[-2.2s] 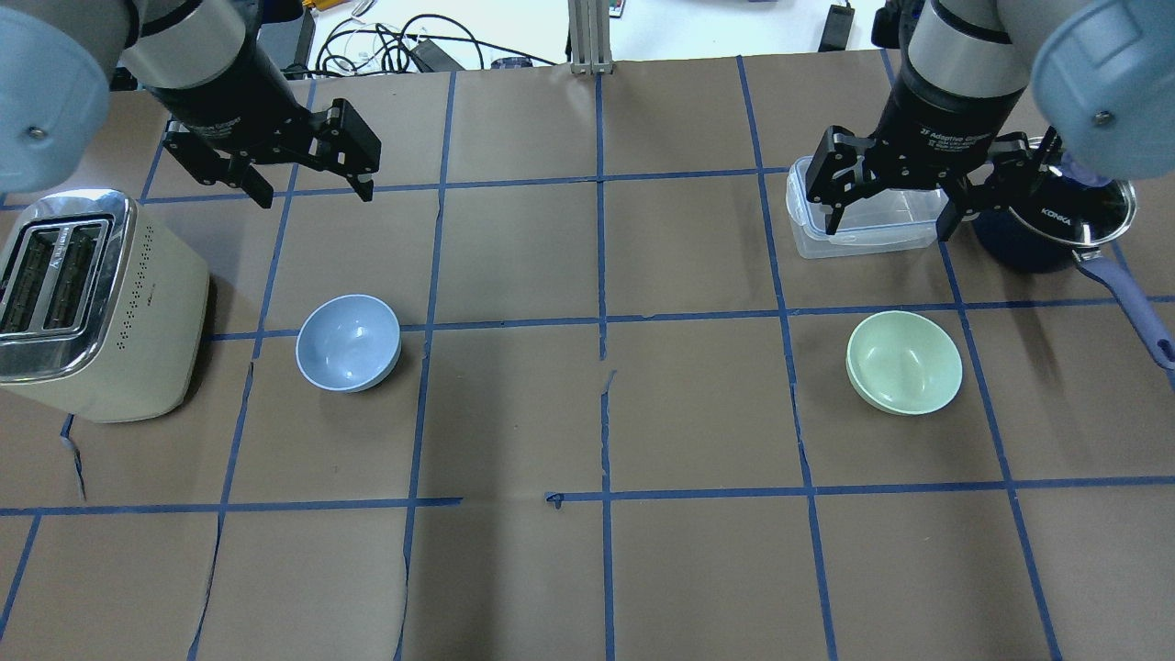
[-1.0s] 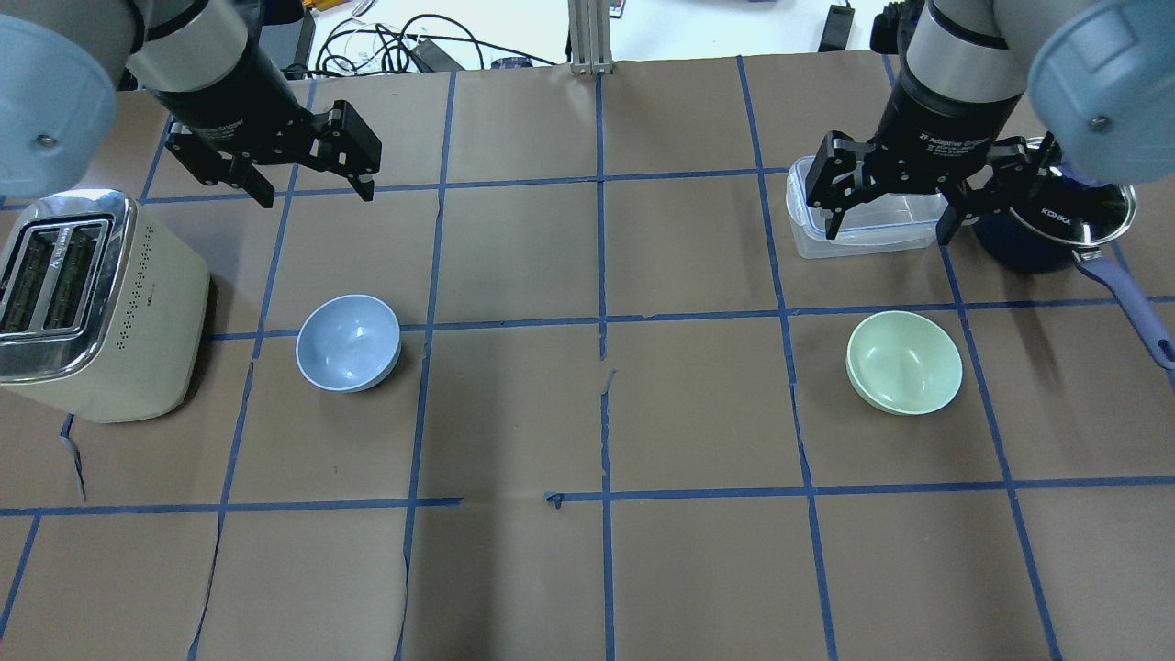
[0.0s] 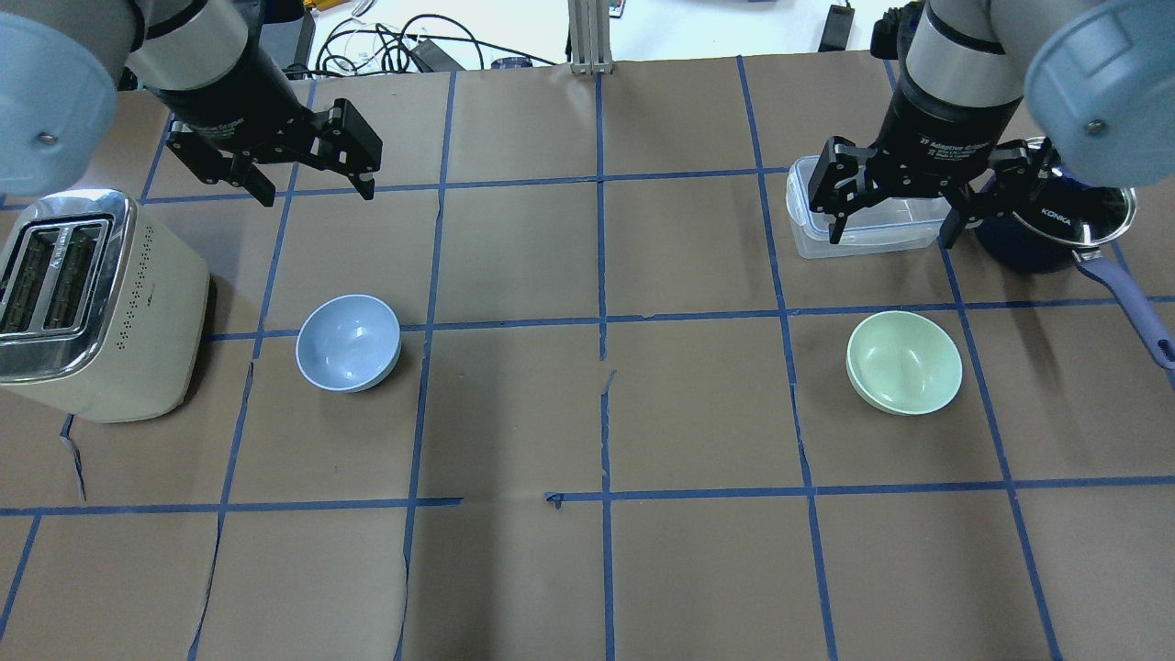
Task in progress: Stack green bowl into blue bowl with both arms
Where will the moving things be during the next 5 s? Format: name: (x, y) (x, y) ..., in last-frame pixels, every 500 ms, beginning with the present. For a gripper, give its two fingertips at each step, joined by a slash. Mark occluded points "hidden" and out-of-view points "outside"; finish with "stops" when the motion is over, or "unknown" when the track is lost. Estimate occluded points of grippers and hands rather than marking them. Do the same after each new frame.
blue bowl: (349, 343) (349, 343) (349, 343) (349, 343) (349, 343) (368, 330) (421, 312) (549, 305) (594, 333) (591, 345) (591, 345)
green bowl: (903, 362) (903, 362) (903, 362) (903, 362) (903, 362) (903, 362) (903, 362) (903, 361) (903, 345) (898, 315) (853, 305)
robot's left gripper: (271, 202)/(364, 193) (269, 210)/(361, 202) (229, 267)/(308, 258) (252, 321)/(320, 310) (279, 347)/(333, 342) (311, 346)/(316, 346) (368, 312)/(371, 312) (506, 315)/(509, 314) (546, 339)/(549, 338) (534, 334)/(557, 329) (445, 274)/(514, 260)
robot's right gripper: (829, 225)/(928, 228) (834, 226)/(933, 228) (830, 264)/(922, 263) (824, 322)/(902, 319) (812, 355)/(882, 343) (809, 366)/(870, 352) (813, 371)/(867, 355) (837, 367)/(843, 364) (842, 347)/(846, 346) (833, 317)/(837, 316) (790, 298)/(794, 297)

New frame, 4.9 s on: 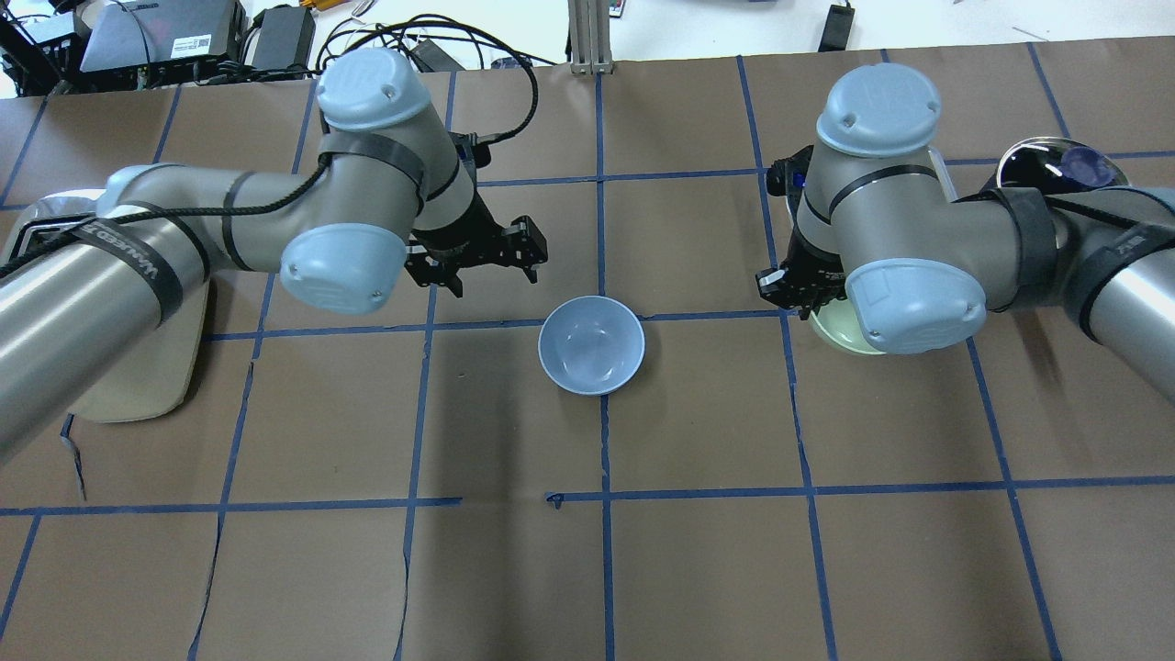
green bowl: (865, 303) (801, 317) (714, 314) (635, 312) (601, 327) (590, 331) stops
robot's left gripper: (470, 287)/(530, 273) (329, 208)/(411, 203) (286, 195)/(377, 192) (282, 201)/(373, 198) stops
robot's right gripper: (800, 300)/(804, 299) (747, 297)/(751, 297) (656, 287)/(660, 288) (579, 282)/(583, 284) (549, 301)/(552, 303) (546, 299)/(550, 301) (540, 286)/(575, 305) (581, 235)/(647, 260) (674, 191)/(755, 199) (786, 190)/(877, 186) (806, 206)/(900, 210)

